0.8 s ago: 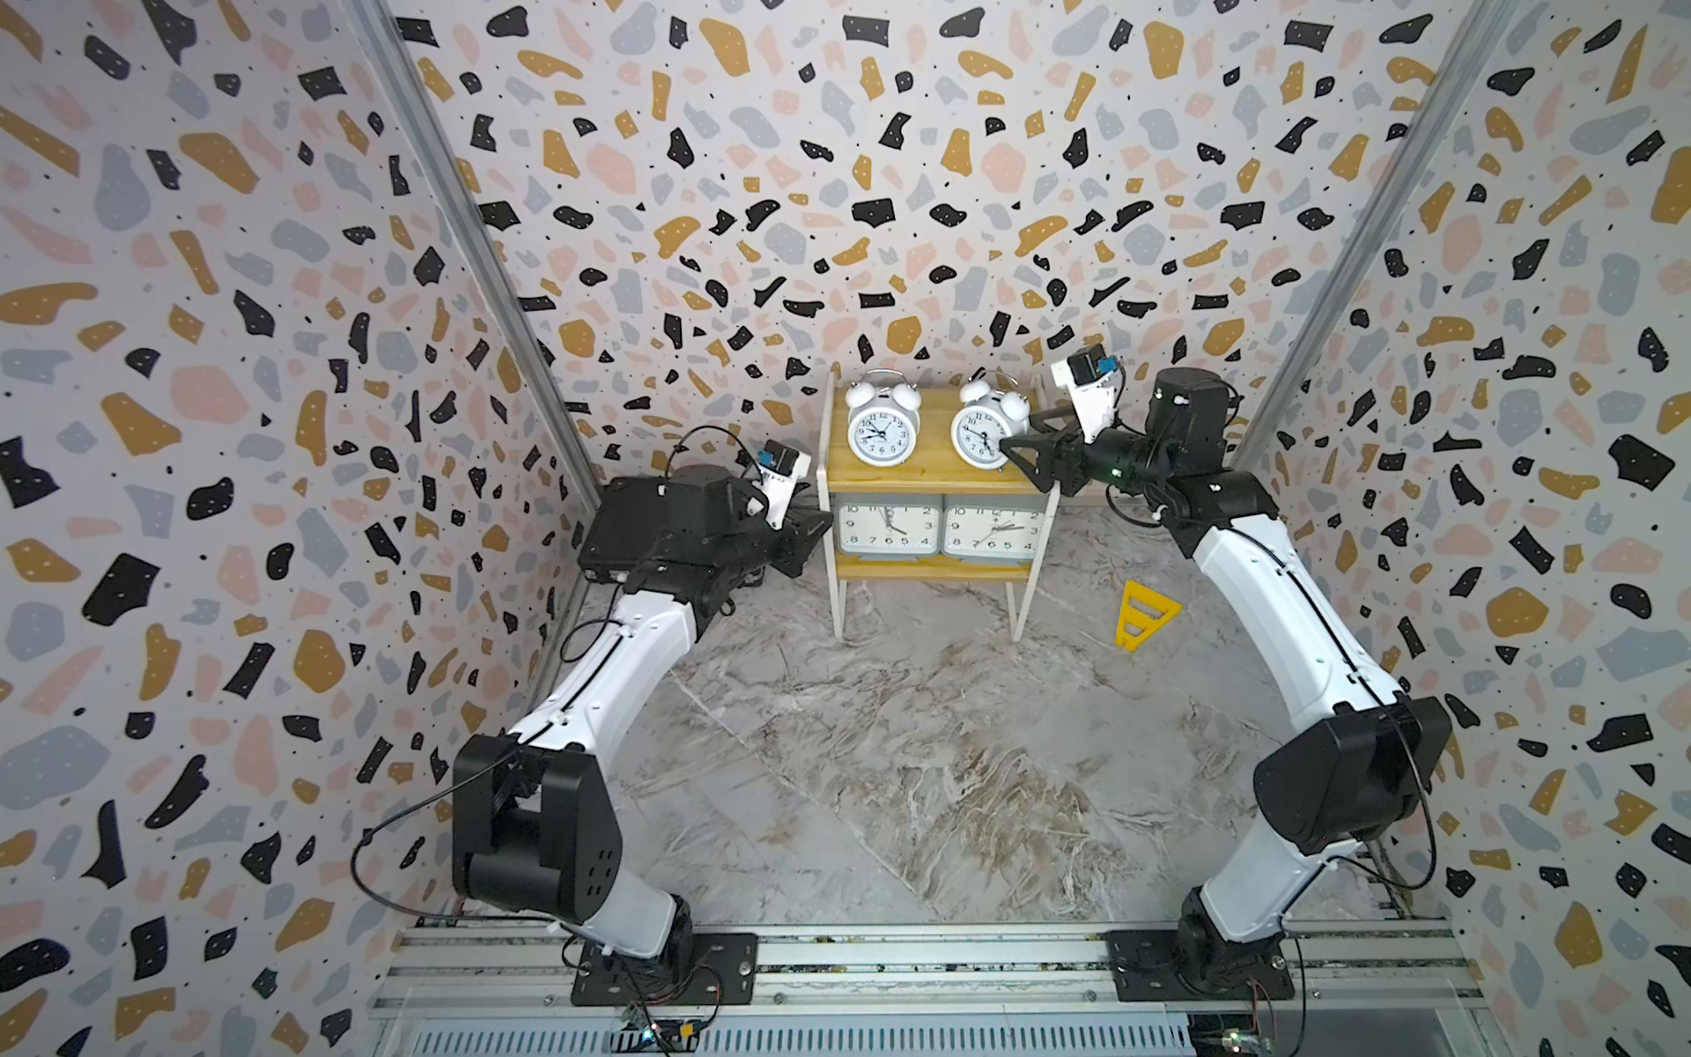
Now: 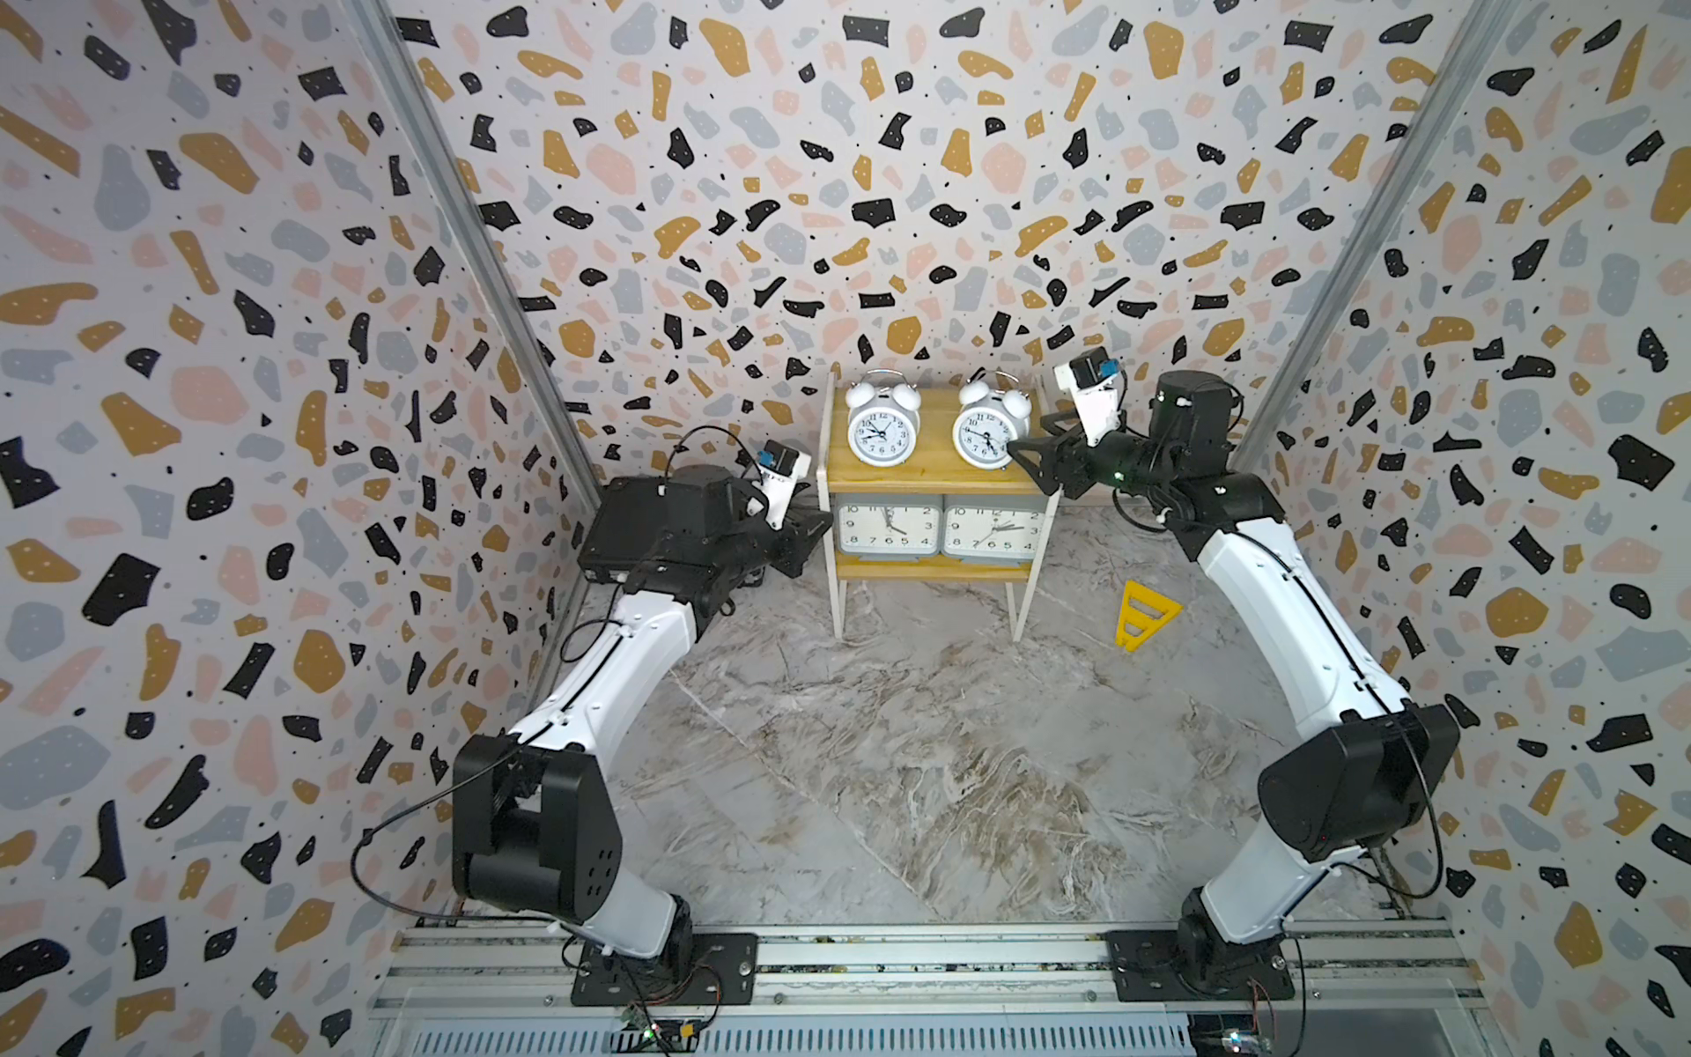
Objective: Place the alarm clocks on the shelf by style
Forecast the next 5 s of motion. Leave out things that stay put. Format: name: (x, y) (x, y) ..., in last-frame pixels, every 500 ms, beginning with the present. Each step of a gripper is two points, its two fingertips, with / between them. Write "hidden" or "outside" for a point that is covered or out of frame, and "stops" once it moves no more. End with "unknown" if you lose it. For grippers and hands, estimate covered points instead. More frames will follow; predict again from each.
robot's left gripper: (825, 515)/(834, 520) (825, 515)/(834, 520) (825, 515)/(834, 520) (819, 511)/(842, 524) (801, 510)/(839, 531) (779, 550)/(823, 567) (733, 583)/(788, 589) (691, 619)/(752, 618) (673, 633)/(739, 632) (666, 644)/(732, 643) (674, 660)/(739, 660)
robot's right gripper: (1009, 445)/(1043, 421) (1014, 442)/(1050, 419) (1015, 442)/(1051, 418) (1014, 443)/(1053, 418) (1034, 464)/(1078, 434) (1056, 543)/(1103, 516) (1091, 600)/(1146, 586) (1118, 638)/(1176, 634) (1119, 650)/(1177, 646) (1125, 652)/(1183, 650) (1120, 667)/(1176, 667)

